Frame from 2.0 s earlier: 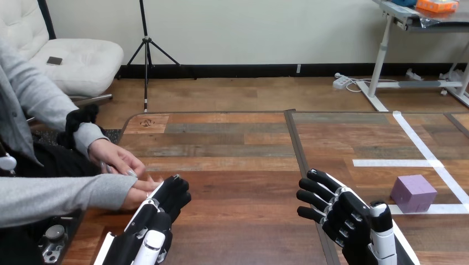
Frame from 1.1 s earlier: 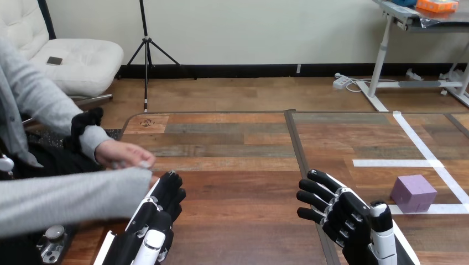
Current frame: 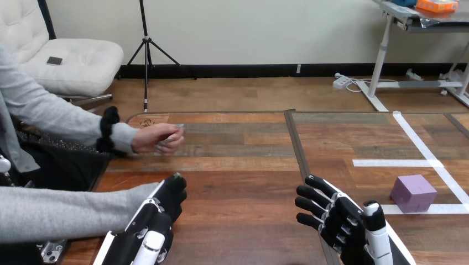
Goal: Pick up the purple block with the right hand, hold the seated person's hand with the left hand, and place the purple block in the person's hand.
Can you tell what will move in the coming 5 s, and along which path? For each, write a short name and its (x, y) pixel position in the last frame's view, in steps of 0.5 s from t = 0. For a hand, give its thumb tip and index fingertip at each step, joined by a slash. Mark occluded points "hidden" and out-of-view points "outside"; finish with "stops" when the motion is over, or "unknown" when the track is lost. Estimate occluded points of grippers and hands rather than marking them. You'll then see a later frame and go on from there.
left robot hand: (163, 214)/(178, 175) (151, 210)/(171, 172) (139, 199)/(160, 162) (141, 199)/(161, 161) (149, 204)/(165, 163) (154, 209)/(169, 165) (150, 210)/(167, 164) (123, 214)/(160, 159) (110, 223)/(166, 162) stops
right robot hand: (370, 204)/(307, 179) (370, 186)/(309, 154) (365, 163)/(310, 130) (377, 152)/(325, 121) (382, 143)/(338, 116) (394, 131)/(353, 106) (406, 120)/(366, 99) (401, 116)/(378, 97) (406, 117)/(387, 100) (404, 124)/(394, 111) (406, 132)/(410, 122)
human hand (with scrunchie) on the right: (182, 126)/(182, 138) (187, 134)/(185, 144) (187, 136)/(185, 145) stops

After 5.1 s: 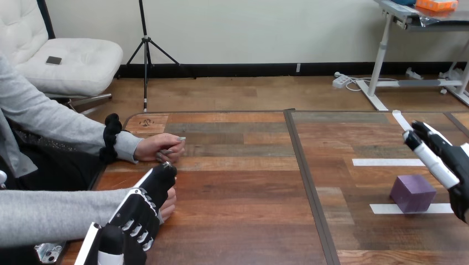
right robot hand: (407, 133)/(413, 124) (406, 148)/(424, 134) (405, 163)/(434, 144) (395, 179)/(429, 156) (392, 184)/(429, 158) (390, 184)/(427, 158) (388, 189)/(422, 160) (389, 199)/(419, 164) (393, 206)/(417, 168) (395, 207)/(415, 172) (394, 206)/(413, 176)

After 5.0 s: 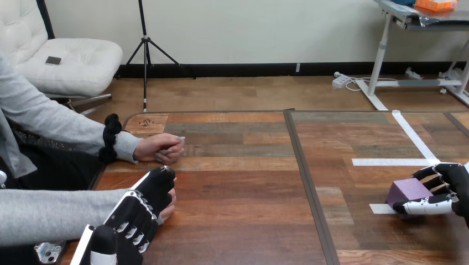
purple block: (409, 197) (409, 198) (408, 198) (407, 198) (401, 198) (393, 198) (386, 197) (383, 193) (380, 179) (376, 168) (374, 163)
left robot hand: (104, 228)/(166, 168) (104, 228)/(166, 168) (103, 228)/(166, 169) (103, 227)/(166, 169) (103, 227)/(167, 169) (103, 227)/(167, 169) (103, 226)/(168, 170) (104, 226)/(167, 170) (107, 225)/(166, 168) (114, 209)/(152, 157) (149, 219)/(146, 149)
right robot hand: (394, 206)/(413, 176) (393, 208)/(412, 177) (392, 208)/(412, 177) (391, 209)/(410, 177) (386, 210)/(405, 176) (380, 212)/(395, 177) (373, 212)/(387, 175) (371, 208)/(383, 171) (368, 195)/(380, 157) (365, 185)/(375, 146) (363, 180)/(373, 142)

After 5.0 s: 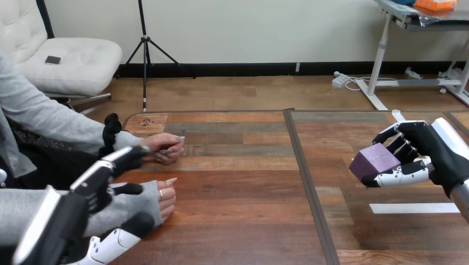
left robot hand: (149, 219)/(146, 149) (156, 224)/(128, 133) (158, 227)/(123, 120) (163, 225)/(136, 118) (158, 227)/(140, 134) (153, 230)/(141, 144) (149, 233)/(142, 153) (144, 235)/(141, 161) (139, 238)/(137, 167) (136, 238)/(134, 169) (133, 238)/(130, 171)

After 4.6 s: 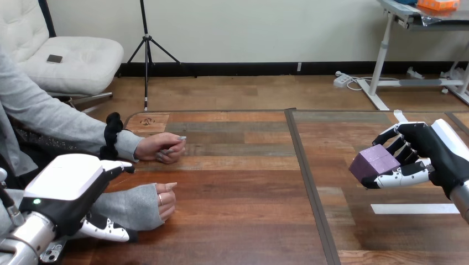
left robot hand: (136, 237)/(133, 168) (132, 238)/(129, 172) (131, 240)/(129, 176) (130, 243)/(129, 180) (130, 246)/(130, 184) (126, 244)/(126, 182) (120, 241)/(120, 181) (113, 237)/(113, 179) (107, 234)/(106, 178) (107, 234)/(106, 178) (108, 234)/(110, 177)
human hand (with ring) on the left: (177, 184)/(174, 194) (176, 184)/(174, 194) (176, 184)/(174, 194) (177, 184)/(175, 194) (178, 184)/(175, 195) (182, 186)/(177, 196) (185, 188)/(180, 197) (188, 189)/(182, 199) (191, 190)/(184, 200) (192, 190)/(185, 199) (192, 186)/(185, 195)

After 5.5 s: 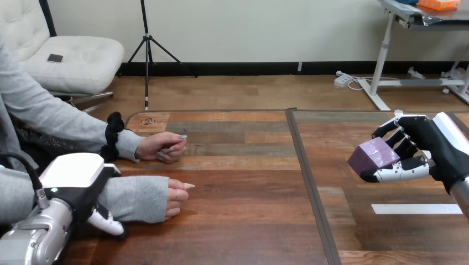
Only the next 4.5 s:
left robot hand: (124, 235)/(120, 173) (130, 235)/(126, 173) (136, 234)/(132, 173) (138, 231)/(136, 173) (137, 231)/(139, 172) (140, 227)/(141, 175) (144, 223)/(142, 178) (147, 220)/(143, 179) (148, 218)/(142, 176) (148, 216)/(139, 172)
human hand (with ring) on the left: (194, 186)/(188, 195) (195, 187)/(188, 196) (195, 187)/(188, 196) (196, 187)/(188, 196) (196, 187)/(189, 196) (198, 187)/(190, 196) (199, 186)/(192, 196) (199, 184)/(193, 194) (198, 175)/(192, 187) (193, 164)/(189, 178)

